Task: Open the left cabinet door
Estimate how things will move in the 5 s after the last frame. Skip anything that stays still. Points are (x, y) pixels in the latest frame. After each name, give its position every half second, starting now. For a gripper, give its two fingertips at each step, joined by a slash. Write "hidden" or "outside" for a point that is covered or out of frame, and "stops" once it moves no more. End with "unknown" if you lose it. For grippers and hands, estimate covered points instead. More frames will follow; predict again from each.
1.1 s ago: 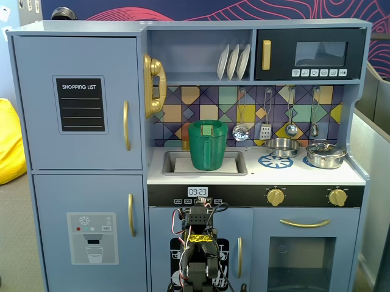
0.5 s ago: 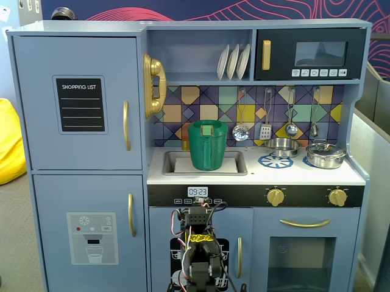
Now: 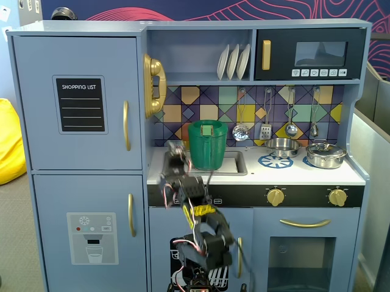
blue door with shopping list and gold handle: (80, 105) (80, 105) (80, 105) (78, 107) (74, 109) (74, 109) (74, 109) (65, 113) (51, 118) (45, 119) (45, 119)
gripper: (170, 184)/(168, 184) (137, 139)/(132, 140) (132, 130)/(122, 133) (103, 131)/(95, 138) (111, 135)/(105, 142) (160, 141)/(153, 143) (158, 144)/(151, 146) (115, 138)/(111, 142) (79, 139)/(76, 144) (101, 136)/(98, 140) (204, 216)/(201, 216)

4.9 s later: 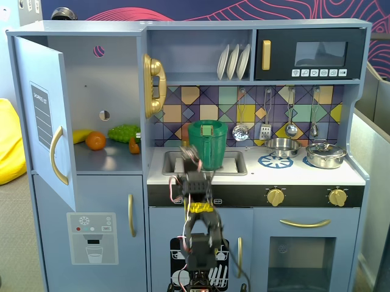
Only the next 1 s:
gripper: (196, 194)/(193, 195) (209, 256)/(208, 256) (209, 259)/(209, 259)

